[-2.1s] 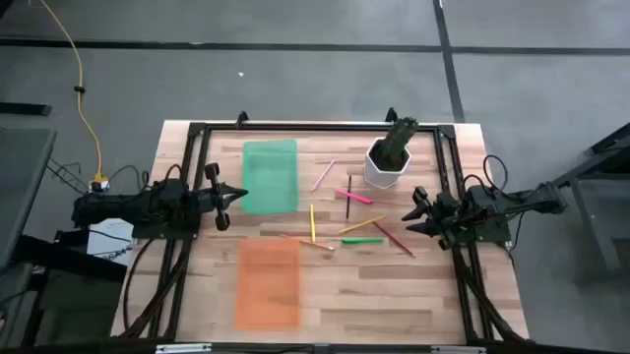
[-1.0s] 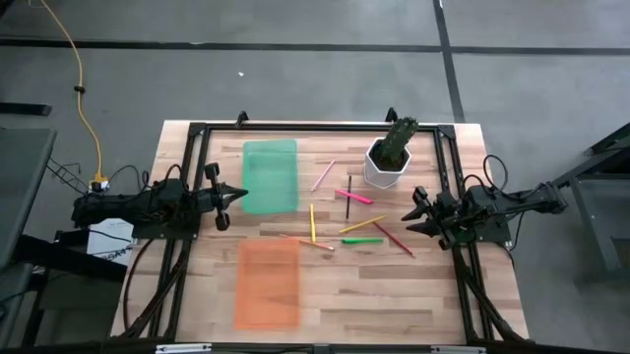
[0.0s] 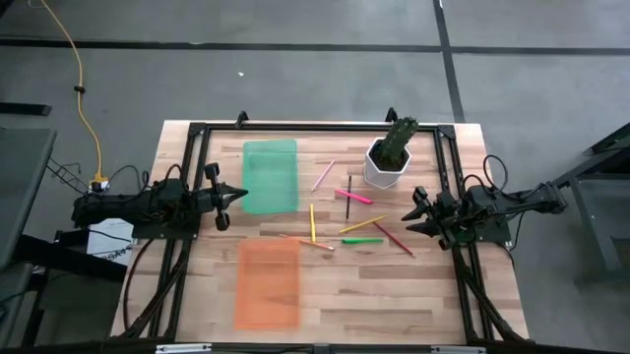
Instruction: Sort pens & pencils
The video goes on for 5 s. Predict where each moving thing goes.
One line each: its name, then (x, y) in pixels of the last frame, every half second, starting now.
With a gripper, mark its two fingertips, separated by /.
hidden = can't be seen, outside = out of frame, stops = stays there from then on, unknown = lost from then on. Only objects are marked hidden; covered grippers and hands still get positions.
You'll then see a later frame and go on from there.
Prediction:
robot's left gripper: (248, 193)/(248, 193) (248, 193)/(248, 193) (248, 192)/(248, 192) (247, 189)/(247, 189) (237, 175)/(237, 175) (239, 176)/(239, 176) (235, 173)/(235, 173) (227, 169)/(227, 169) (240, 178)/(240, 178) (260, 184)/(260, 184) (271, 194)/(271, 194)
robot's right gripper: (404, 228)/(401, 221) (404, 228)/(401, 221) (407, 224)/(403, 217) (442, 202)/(435, 195) (460, 195)/(453, 187) (460, 195)/(453, 188) (463, 181)/(456, 173) (435, 168)/(430, 164) (411, 170)/(411, 169) (388, 184)/(388, 184) (372, 196)/(372, 196)

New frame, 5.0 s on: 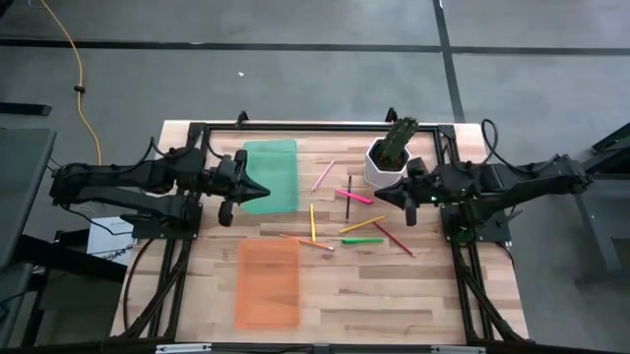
robot's right gripper: (373, 195)/(373, 195) (356, 204)/(356, 204) (355, 212)/(355, 212) (352, 211)/(352, 211) (349, 213)/(349, 212) (352, 203)/(354, 201) (352, 206)/(353, 203) (351, 203)/(352, 200) (349, 200)/(350, 198) (340, 219)/(340, 217) (348, 230)/(348, 228)

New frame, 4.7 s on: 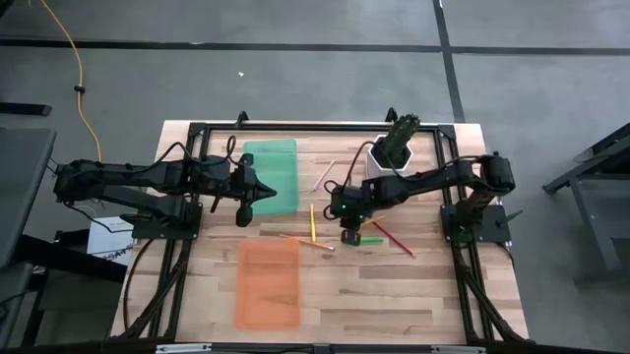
robot's right gripper: (341, 226)/(341, 224) (352, 230)/(353, 227) (356, 242)/(356, 239) stops

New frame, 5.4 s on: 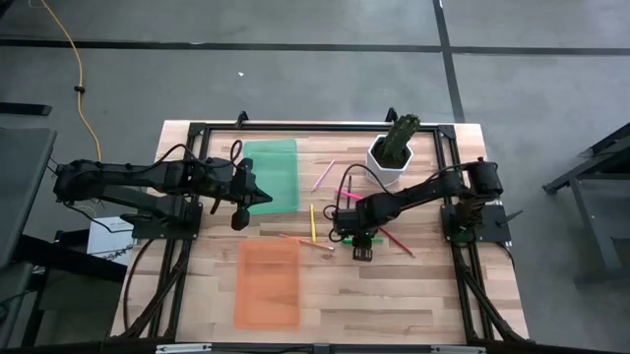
green pen: (361, 240) (361, 240) (361, 240) (361, 240) (360, 241) (359, 242) (354, 241) (346, 233) (341, 227) hidden hidden
robot's left gripper: (272, 200)/(272, 200) (272, 200)/(272, 200) (272, 200)/(272, 200) (272, 200)/(272, 200) (272, 200)/(272, 200) (272, 200)/(272, 200) (272, 200)/(272, 200) (273, 201)/(273, 201) (276, 199)/(276, 199) (278, 190)/(277, 198) (277, 163)/(279, 175)
robot's right gripper: (358, 243)/(358, 237) (358, 244)/(358, 238) (358, 244)/(358, 239) (358, 245)/(358, 240) (358, 245)/(358, 240) (358, 243)/(358, 241) (350, 240)/(350, 239) (339, 232)/(340, 231) (329, 222)/(329, 220) (319, 199)/(319, 198) (315, 183)/(315, 181)

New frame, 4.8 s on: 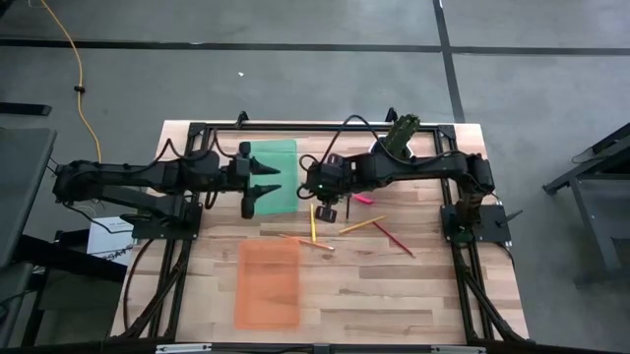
robot's left gripper: (280, 172)/(281, 184) (275, 160)/(276, 169) (278, 155)/(278, 164) (285, 158)/(285, 167) (285, 159)/(284, 168) (284, 158)/(283, 168) (289, 160)/(288, 169) stops
robot's right gripper: (318, 192)/(318, 190) (305, 166)/(306, 164) (295, 162)/(296, 160) (293, 170)/(294, 167) (291, 169)/(292, 167) stops

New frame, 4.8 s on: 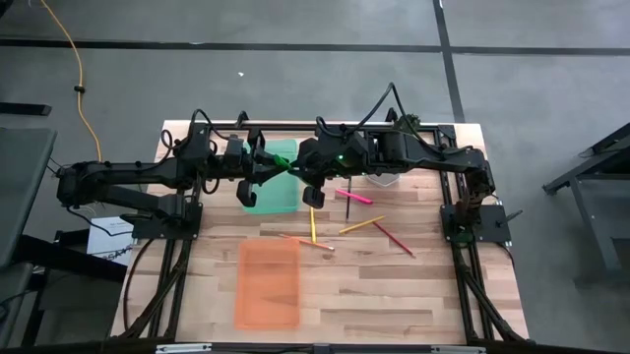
green pen: (292, 169) (291, 170) (292, 172) (292, 174) (291, 176) (282, 177) (273, 178) (263, 170) (257, 167) (262, 178) (268, 189)
robot's left gripper: (289, 163)/(289, 167) (289, 163)/(289, 167) (289, 163)/(289, 167) (290, 166)/(290, 170) (292, 172)/(291, 176) (287, 174)/(287, 177) (275, 172)/(276, 176) (267, 164)/(268, 168) stops

